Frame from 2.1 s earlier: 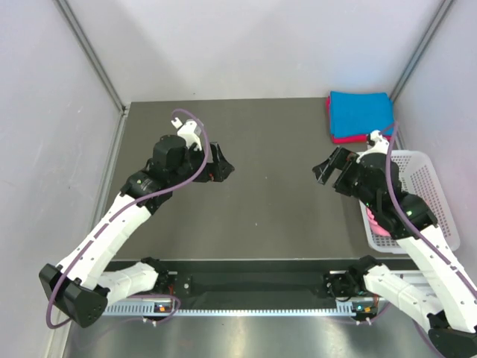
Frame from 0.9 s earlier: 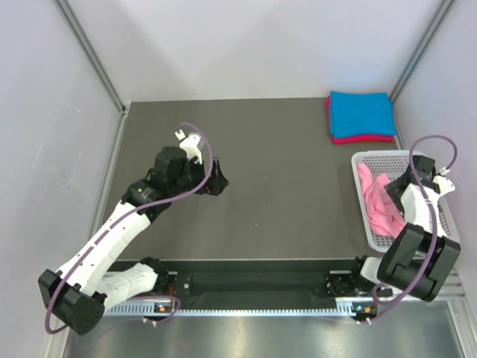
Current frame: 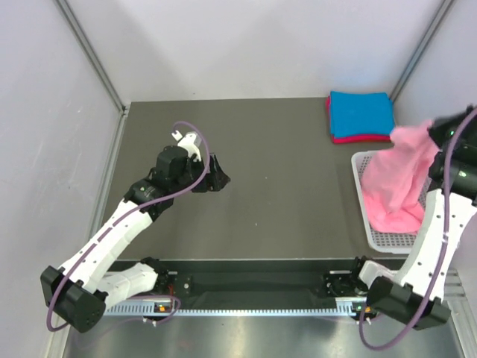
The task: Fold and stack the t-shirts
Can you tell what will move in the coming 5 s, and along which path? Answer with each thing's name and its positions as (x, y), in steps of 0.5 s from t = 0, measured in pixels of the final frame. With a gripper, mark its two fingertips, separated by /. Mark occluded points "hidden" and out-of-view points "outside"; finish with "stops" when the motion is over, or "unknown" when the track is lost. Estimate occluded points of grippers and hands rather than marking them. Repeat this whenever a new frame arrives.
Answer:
pink t-shirt: (396, 181) (325, 137) (274, 181) (256, 196) (256, 196) (256, 196) (256, 196) (256, 195) (252, 194) stops
robot's left gripper: (210, 179)/(229, 178) (190, 166)/(208, 162) (180, 179)/(199, 173) (198, 215)/(213, 208) (200, 227)/(206, 222) (206, 231)/(209, 229) (207, 233)/(211, 229) (192, 196)/(192, 196) (148, 152)/(148, 152) (152, 151)/(152, 151) (161, 153)/(161, 153)
robot's right gripper: (439, 120)/(439, 120) (317, 77)/(317, 77) (256, 151)/(268, 153) (303, 171)/(316, 173) (302, 179)/(314, 181) (304, 174)/(317, 176) (306, 175)/(319, 176) (311, 176)/(325, 178) (314, 179)/(328, 182) (324, 169)/(336, 173) (320, 165)/(331, 169)

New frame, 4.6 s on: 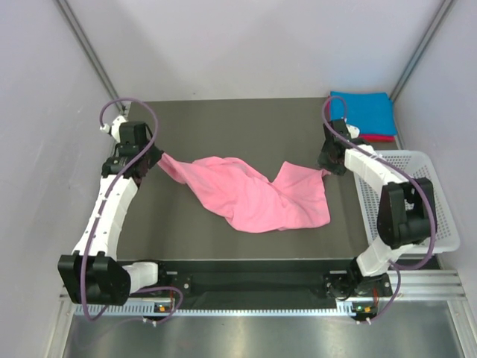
pink t-shirt: (252, 194) (252, 194) (252, 194) (246, 145) (239, 124) (236, 174) (238, 190) (246, 192) stops
robot's left gripper: (156, 154)/(156, 154) (162, 152)/(162, 152) (170, 156)/(170, 156) (161, 96)/(161, 96) (129, 72)/(129, 72) (102, 85)/(102, 85) (144, 141)/(144, 141) (153, 167)/(153, 167) (148, 163)/(148, 163) (167, 167)/(167, 167) (172, 166)/(172, 166)
robot's right gripper: (323, 167)/(335, 172) (319, 165)/(330, 170) (319, 171)/(327, 174) (330, 122)/(330, 122) (364, 107)/(364, 107) (365, 97)/(365, 97) (314, 102)/(314, 102) (282, 124)/(282, 124) (289, 118)/(299, 121) (289, 180)/(299, 183) (278, 211)/(289, 215)

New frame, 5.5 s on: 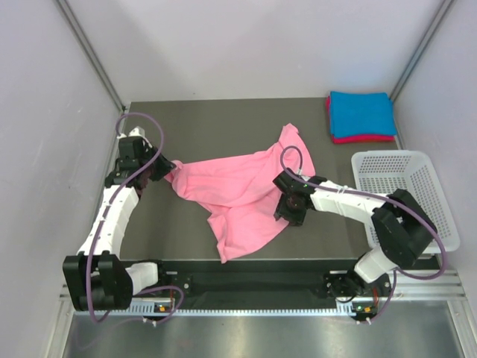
pink t-shirt: (247, 192) (250, 186) (252, 180) (252, 177) (252, 177) (252, 177) (252, 177) (249, 173) (265, 155) (267, 174) (246, 140)
robot's left gripper: (174, 166)/(174, 166) (171, 167)/(171, 167) (167, 171)/(167, 171) (170, 171)/(170, 171) (170, 172)/(170, 172) (170, 172)/(170, 172) (170, 172)/(170, 172) (165, 165)/(165, 165) (124, 106)/(124, 106) (118, 116)/(118, 116) (137, 78)/(137, 78)
robot's right gripper: (278, 219)/(288, 223) (290, 215)/(290, 215) (305, 159)/(305, 159) (305, 162)/(315, 165) (297, 214)/(306, 220) (296, 218)/(304, 224) (299, 223)/(303, 227) (309, 200)/(309, 200) (391, 112)/(391, 112) (421, 114)/(421, 114) (332, 53)/(332, 53)

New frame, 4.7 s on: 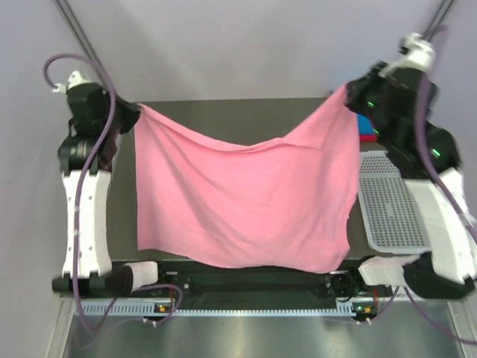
pink t-shirt: (250, 194) (243, 93) (246, 103) (236, 178) (232, 188) (230, 187) (229, 185) stops
robot's left gripper: (138, 106)/(138, 106) (121, 37)/(121, 37) (140, 122)/(140, 122) (138, 203)/(138, 203) (138, 209)/(138, 209) (137, 216)/(137, 216) (137, 219)/(137, 219) (136, 221)/(136, 221) (131, 220)/(134, 213) (131, 213)/(134, 206) (139, 218)/(143, 208)
robot's right gripper: (352, 82)/(352, 82) (375, 22)/(375, 22) (354, 111)/(354, 111) (330, 222)/(330, 222) (325, 217)/(325, 217) (314, 194)/(314, 194) (311, 180)/(311, 180) (305, 176)/(305, 176) (302, 169)/(302, 169) (298, 170)/(298, 170) (296, 169)/(297, 169)

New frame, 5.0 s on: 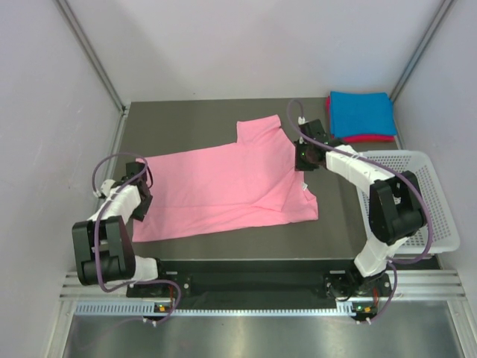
robot's left gripper: (139, 218)/(143, 208) (140, 215)/(143, 204) (141, 215)/(143, 210) (139, 213)/(139, 213) (138, 214)/(138, 214) (134, 212)/(138, 200) (150, 205)/(156, 194) (157, 211)/(162, 201) (154, 212)/(159, 202) stops
robot's right gripper: (296, 169)/(297, 169) (293, 170)/(293, 170) (292, 170)/(292, 170) (295, 163)/(295, 163) (296, 162)/(296, 162) (291, 161)/(301, 162) (279, 195)/(287, 199) (274, 197)/(281, 202) (275, 199)/(277, 201) (273, 193)/(273, 193) (255, 175)/(255, 175)

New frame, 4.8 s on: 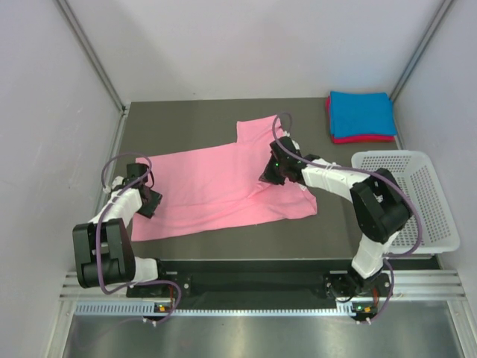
robot's left gripper: (153, 213)/(157, 204) (152, 211)/(156, 203) (145, 209)/(150, 199) (148, 225)/(151, 216) (142, 222)/(145, 213) (135, 207)/(139, 197) (134, 167)/(140, 155) (129, 161)/(136, 152) (132, 161)/(139, 154) (138, 155)/(140, 153) (141, 155)/(141, 155)
robot's right gripper: (261, 179)/(261, 179) (247, 177)/(247, 177) (265, 176)/(273, 177) (298, 206)/(306, 207) (308, 212)/(314, 214) (313, 215)/(320, 217) (286, 144)/(302, 145) (265, 121)/(279, 121) (270, 116)/(282, 119) (268, 115)/(277, 118) (269, 118)/(275, 121)

